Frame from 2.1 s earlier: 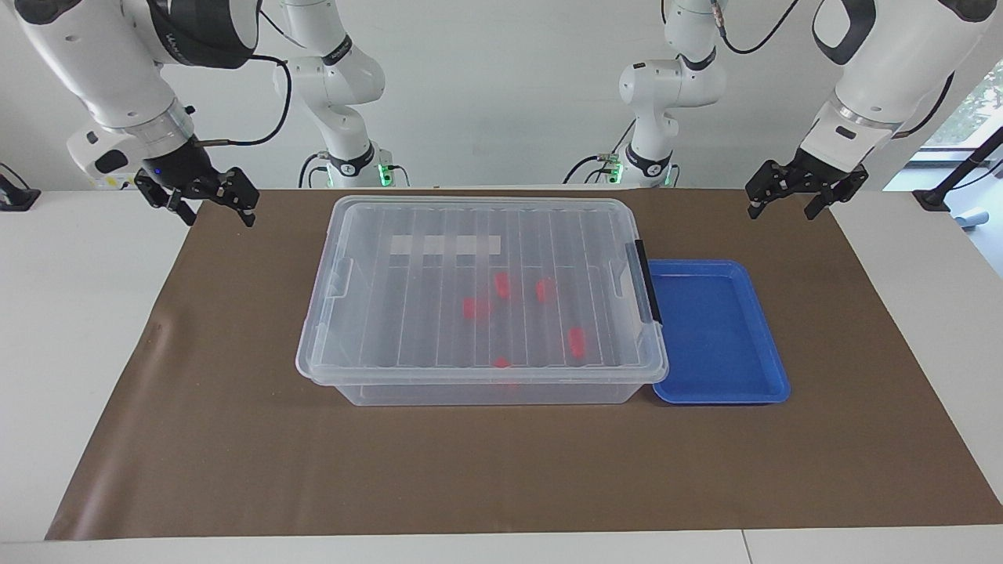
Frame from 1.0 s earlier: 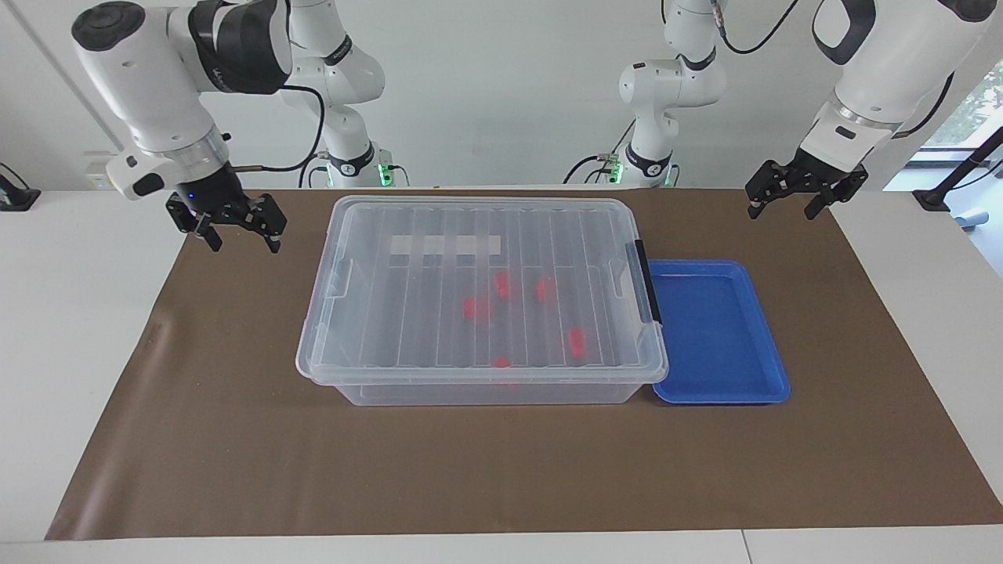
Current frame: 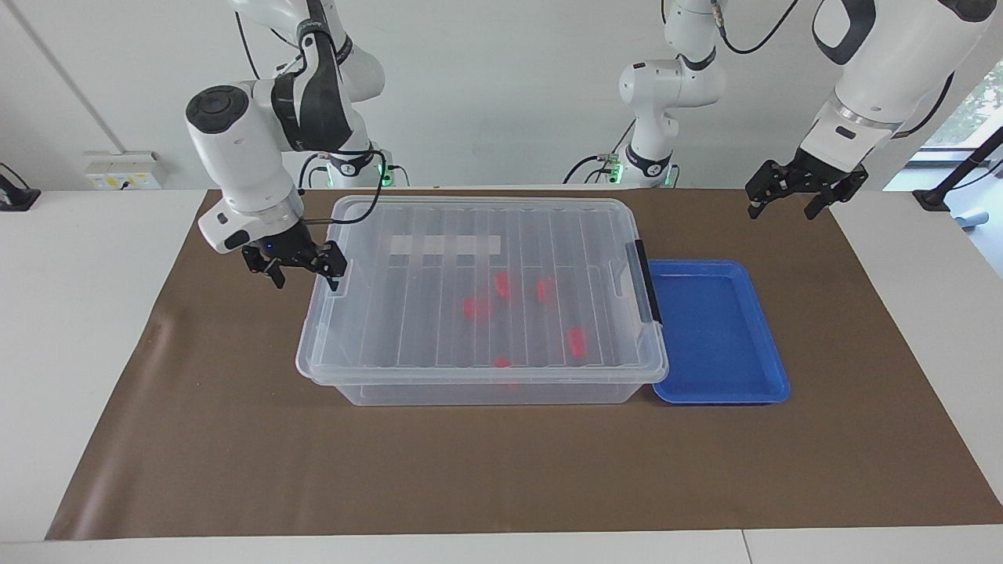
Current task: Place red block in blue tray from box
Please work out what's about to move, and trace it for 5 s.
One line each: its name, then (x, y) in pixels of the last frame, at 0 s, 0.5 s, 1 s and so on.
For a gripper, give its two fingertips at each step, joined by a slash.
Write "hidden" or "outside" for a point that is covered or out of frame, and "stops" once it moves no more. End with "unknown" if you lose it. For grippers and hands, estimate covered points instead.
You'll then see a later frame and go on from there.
clear plastic box lid: (483, 282) (480, 282) (461, 280) (429, 280) (398, 279) (384, 279) (372, 277) (364, 276) stops
robot's left gripper: (759, 213)/(811, 213) (759, 213)/(811, 213) (759, 213)/(811, 213) (759, 213)/(811, 213) (758, 213)/(810, 213) (728, 212)/(782, 215) (635, 235)/(688, 240) (569, 273)/(616, 277) (562, 306)/(606, 308) (556, 323)/(598, 325) (557, 335)/(594, 337)
robot's right gripper: (283, 285)/(332, 288) (290, 289)/(338, 291) (254, 291)/(303, 291) (223, 293)/(273, 290) (187, 290)/(239, 285) (184, 289)/(235, 284) (169, 287)/(221, 281) (163, 286)/(215, 280) (165, 278)/(220, 271) (162, 226)/(221, 219) (167, 222)/(225, 215)

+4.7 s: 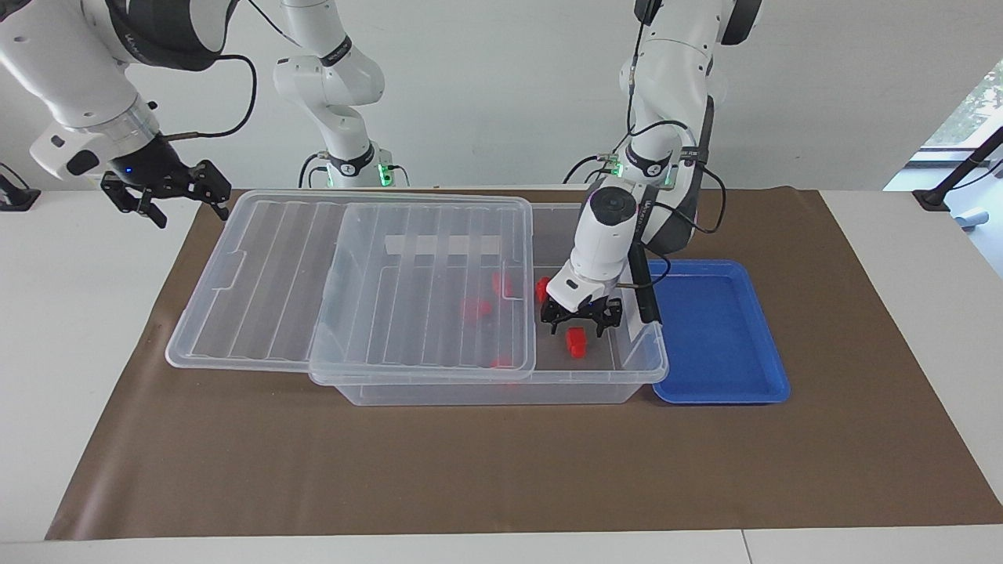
clear plastic box lid: (364, 276) (364, 276) (364, 276) (364, 276) (364, 276) (364, 276) (369, 278) (393, 279) (417, 279) (432, 279) (448, 279)
red block: (577, 342) (577, 341) (585, 325) (602, 286) (653, 271) (709, 299) (714, 324) (710, 335) stops
robot's left gripper: (555, 332)/(597, 334) (563, 338)/(587, 339) (573, 329)/(589, 329) (591, 281)/(608, 281) (667, 267)/(684, 267) (717, 296)/(734, 295) (702, 326)/(717, 325) (701, 334)/(716, 333) (692, 332)/(731, 330) (711, 311)/(756, 309) (736, 273)/(785, 271)
robot's right gripper: (164, 223)/(222, 217) (168, 223)/(226, 216) (169, 223)/(226, 216) (178, 227)/(221, 222) (165, 252)/(166, 252) (177, 282)/(178, 282) (201, 287)/(201, 287) (230, 289)/(231, 289) (252, 290)/(252, 290) (269, 287)/(270, 287) (290, 286)/(291, 286)

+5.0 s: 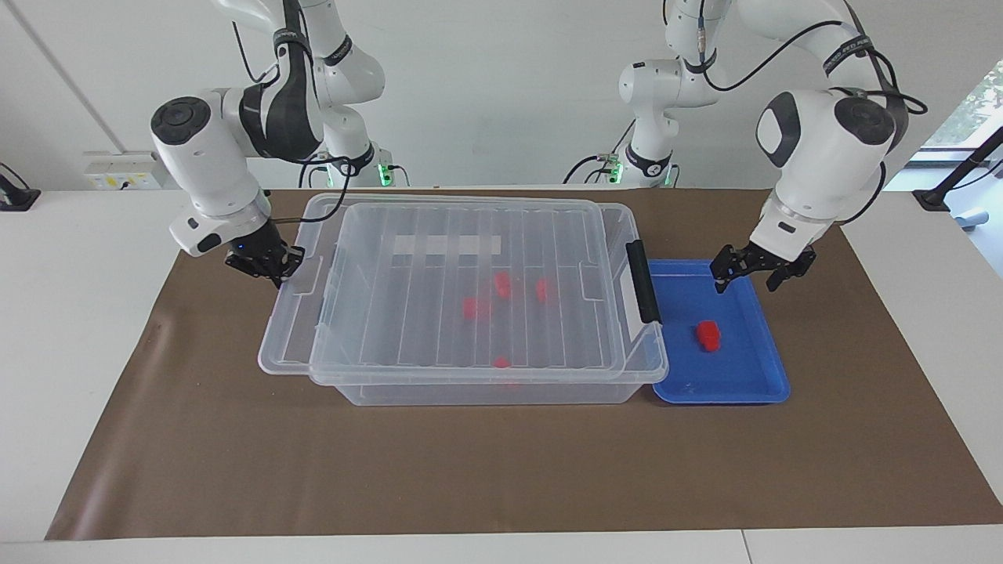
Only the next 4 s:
clear plastic box lid: (447, 279) (465, 279) (474, 280) stops
robot's left gripper: (733, 277)/(782, 274) (775, 238)/(824, 234) (772, 217)/(822, 213) stops
robot's right gripper: (289, 286)/(289, 286) (302, 285)/(302, 285) (313, 284)/(314, 284) (313, 284)/(314, 284) (313, 284)/(314, 284) (267, 233)/(275, 233) (215, 206)/(255, 209) (209, 218)/(263, 222) (202, 215)/(256, 219)

